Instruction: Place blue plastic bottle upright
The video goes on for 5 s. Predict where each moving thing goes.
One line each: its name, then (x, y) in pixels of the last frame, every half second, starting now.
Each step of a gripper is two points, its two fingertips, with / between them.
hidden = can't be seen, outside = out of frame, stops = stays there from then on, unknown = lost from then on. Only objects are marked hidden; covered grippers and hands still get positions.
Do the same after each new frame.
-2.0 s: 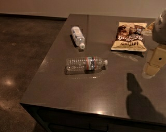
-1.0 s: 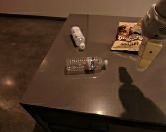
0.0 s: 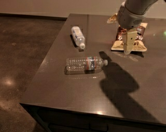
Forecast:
robot gripper: (108, 22)/(127, 54) (101, 21)/(125, 49) (95, 22)/(123, 47) (90, 24)/(121, 45) (87, 25)/(119, 43) (84, 26)/(117, 42) (81, 27)/(114, 41) (77, 29)/(109, 42) (73, 31)/(105, 41) (69, 33)/(100, 40) (66, 36)/(98, 40)

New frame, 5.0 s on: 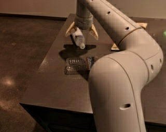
blue plastic bottle with white label: (78, 37) (78, 37) (78, 37) (79, 37) (80, 36) (79, 31) (80, 28) (83, 28) (88, 29) (92, 30) (92, 30)
robot gripper: (66, 36)/(98, 40) (65, 38)/(95, 39) (65, 39)/(92, 39) (71, 41)/(87, 40) (73, 39)/(86, 40) (72, 32)/(83, 37) (72, 27)/(84, 36) (75, 27)/(86, 36) (81, 25)/(90, 36) (85, 24)/(91, 37) (85, 23)/(91, 36)

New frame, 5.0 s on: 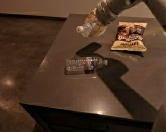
blue plastic bottle with white label: (92, 30) (93, 31) (98, 28) (105, 26) (110, 29) (115, 34) (119, 42) (122, 49) (125, 54) (127, 53) (128, 53)
robot gripper: (85, 23)/(91, 36) (86, 23)/(91, 36) (95, 19)/(96, 32) (105, 17)/(102, 29) (112, 20)/(108, 30) (117, 26)/(112, 35) (122, 33)/(115, 42) (126, 40)/(117, 48) (129, 46)/(120, 54) (131, 46)/(120, 54) (138, 45)/(117, 58)

